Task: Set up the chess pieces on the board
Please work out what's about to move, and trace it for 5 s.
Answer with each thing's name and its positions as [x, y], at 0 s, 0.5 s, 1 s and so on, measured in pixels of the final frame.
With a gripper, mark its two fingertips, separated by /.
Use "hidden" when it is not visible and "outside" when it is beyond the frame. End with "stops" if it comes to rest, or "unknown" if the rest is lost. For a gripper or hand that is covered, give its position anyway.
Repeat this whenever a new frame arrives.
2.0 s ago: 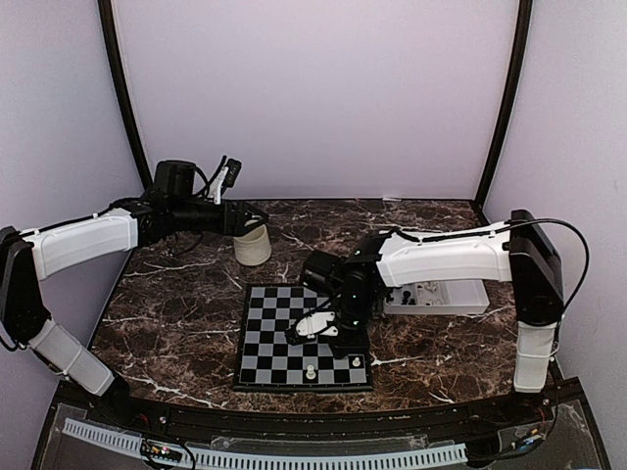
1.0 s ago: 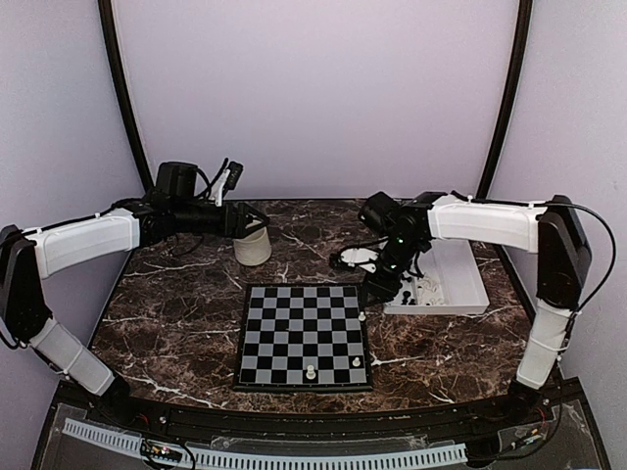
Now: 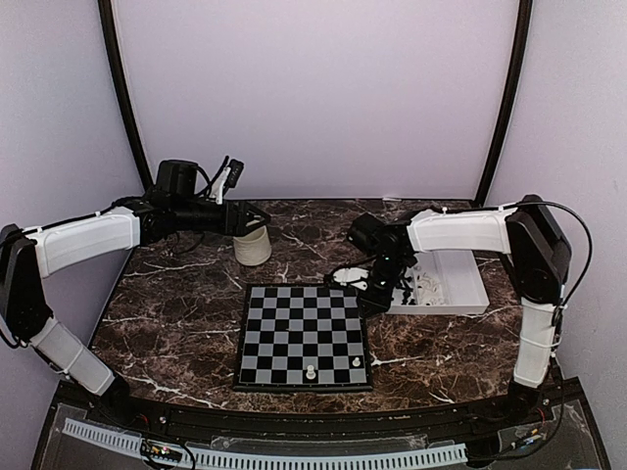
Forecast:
white chess pawn: hidden [353, 323] [341, 349] [341, 355] [342, 359] stops
robot's right gripper: [362, 317]/[363, 312] [354, 322]/[355, 320] [342, 348]/[342, 346] [342, 356]/[342, 354] [342, 360]/[341, 358] [342, 364]/[341, 358] [343, 366]/[341, 354] [377, 278]/[379, 269] [424, 263]/[429, 257] [434, 281]/[438, 274] [436, 285]/[438, 281]

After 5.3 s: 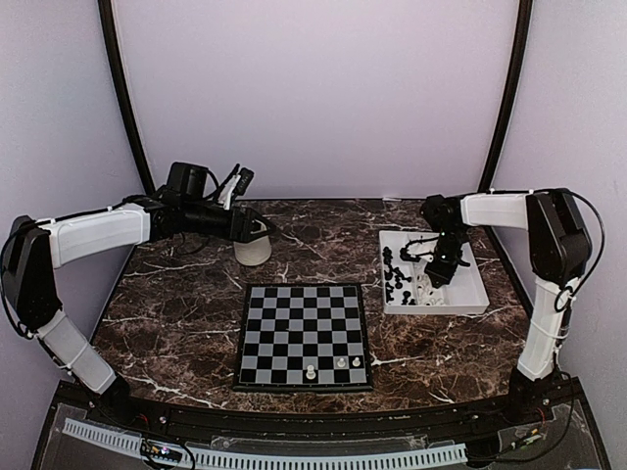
white chess pawn: [432, 284] [406, 280] [350, 310] [326, 353] [324, 359] stops
robot's left gripper: [259, 227]/[274, 229] [259, 227]/[274, 229] [255, 225]/[271, 228] [245, 216]/[264, 220] [245, 217]/[264, 220] [245, 217]/[264, 221] [245, 217]/[264, 221] [245, 217]/[264, 221] [254, 213]/[271, 217] [272, 214]/[291, 221] [275, 216]/[294, 223]
robot's right gripper: [436, 286]/[437, 284] [415, 266]/[416, 264] [338, 320]/[338, 317] [324, 355]/[324, 353] [324, 360]/[323, 358] [325, 363]/[324, 359] [326, 366]/[324, 357] [328, 362]/[325, 347] [395, 274]/[399, 264] [432, 273]/[436, 268] [427, 275]/[431, 270]

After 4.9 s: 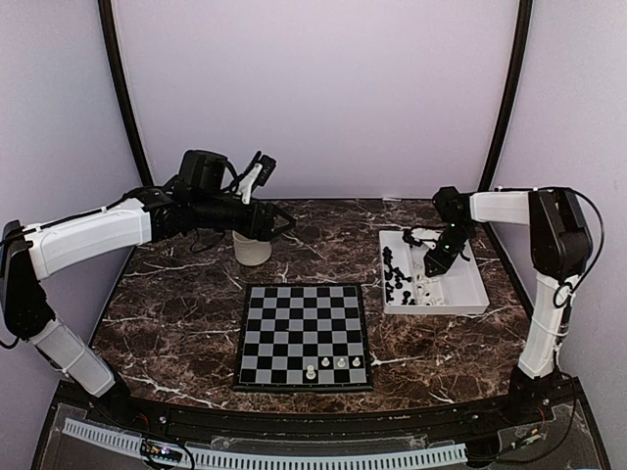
white chess pawn: [425, 279] [425, 279] [425, 279] [426, 280] [428, 281] [430, 282] [429, 272] [393, 271] [337, 311] [313, 349] [311, 359]
robot's left gripper: [275, 215]/[294, 223] [274, 224]/[292, 231] [276, 220]/[294, 226] [276, 225]/[294, 232] [274, 228]/[292, 235] [274, 229]/[292, 236] [274, 230]/[292, 237] [265, 213]/[286, 221] [228, 210]/[248, 209] [225, 205]/[246, 204] [224, 204]/[245, 203]
robot's right gripper: [428, 275]/[432, 269] [424, 279]/[427, 274] [421, 275]/[427, 268] [427, 279]/[432, 272] [429, 282]/[433, 275] [431, 282]/[434, 276] [432, 277]/[433, 276] [402, 256]/[402, 254] [328, 310]/[327, 308] [311, 351]/[310, 349] [310, 358]/[310, 356]

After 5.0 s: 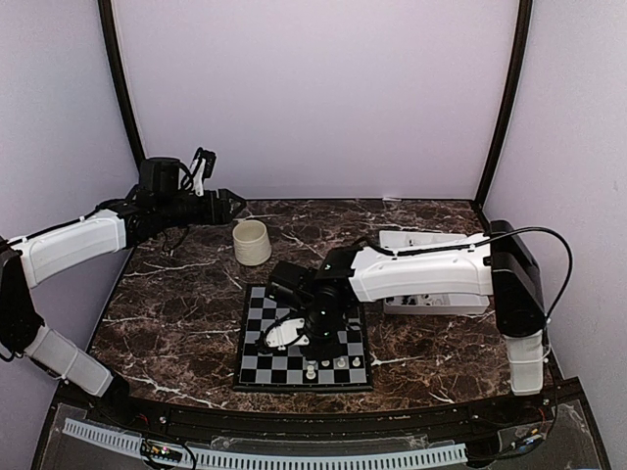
robot's right gripper: [310, 358]/[310, 356] [309, 361]/[308, 356] [310, 363]/[309, 355] [307, 362]/[306, 356] [307, 364]/[306, 358] [305, 363]/[304, 358] [302, 336]/[301, 330] [315, 347]/[314, 343] [313, 354]/[313, 351] [313, 359]/[312, 355] [318, 346]/[317, 339]

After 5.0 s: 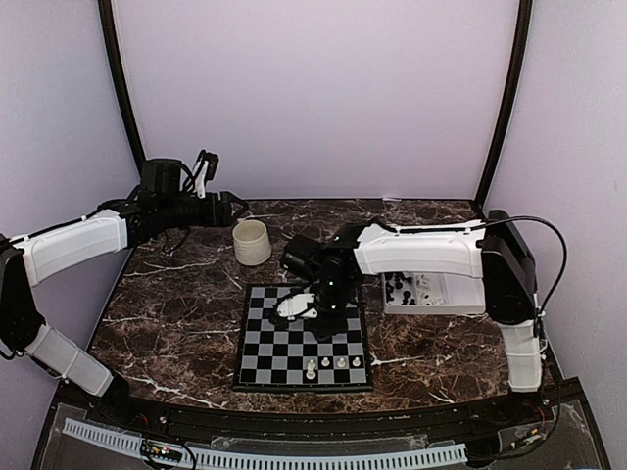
robot's left gripper: [226, 206]/[247, 206] [236, 209]/[254, 212] [256, 212]/[271, 217] [261, 214]/[277, 220] [263, 215]/[279, 221] [273, 216]/[289, 222] [292, 224]/[308, 232] [297, 228]/[312, 235] [297, 228]/[312, 235] [290, 232]/[306, 239] [289, 235]/[305, 242]
robot's right gripper: [321, 338]/[320, 329] [416, 253]/[421, 246] [429, 281]/[433, 274] [423, 284]/[427, 277] [414, 279]/[418, 272] [414, 274]/[416, 271] [413, 276]/[417, 272] [414, 283]/[419, 278] [421, 267]/[424, 260] [429, 285]/[430, 276] [431, 293]/[431, 285]

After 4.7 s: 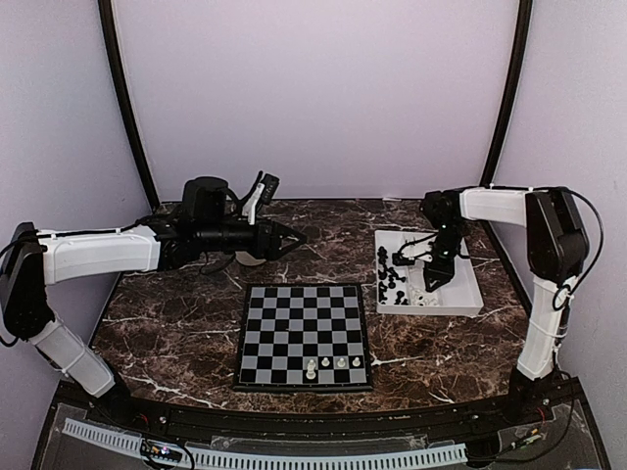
white chess pawn: [430, 289] [431, 288] [418, 278] [356, 314] [298, 354] [295, 360] stops
robot's left gripper: [290, 233]/[305, 240] [289, 236]/[305, 243] [284, 216]/[302, 224] [221, 200]/[243, 200] [213, 185]/[236, 185] [213, 185]/[236, 185] [213, 185]/[236, 185] [213, 185]/[236, 185] [214, 185]/[236, 186] [223, 195]/[245, 198] [249, 196]/[267, 202]
robot's right gripper: [429, 291]/[430, 282] [432, 289]/[432, 285] [422, 279]/[422, 278] [331, 295]/[330, 293] [302, 353]/[301, 351] [297, 360]/[296, 358] [297, 363]/[296, 361] [297, 365]/[294, 358] [298, 364]/[293, 352] [370, 268]/[371, 257] [429, 268]/[431, 257]

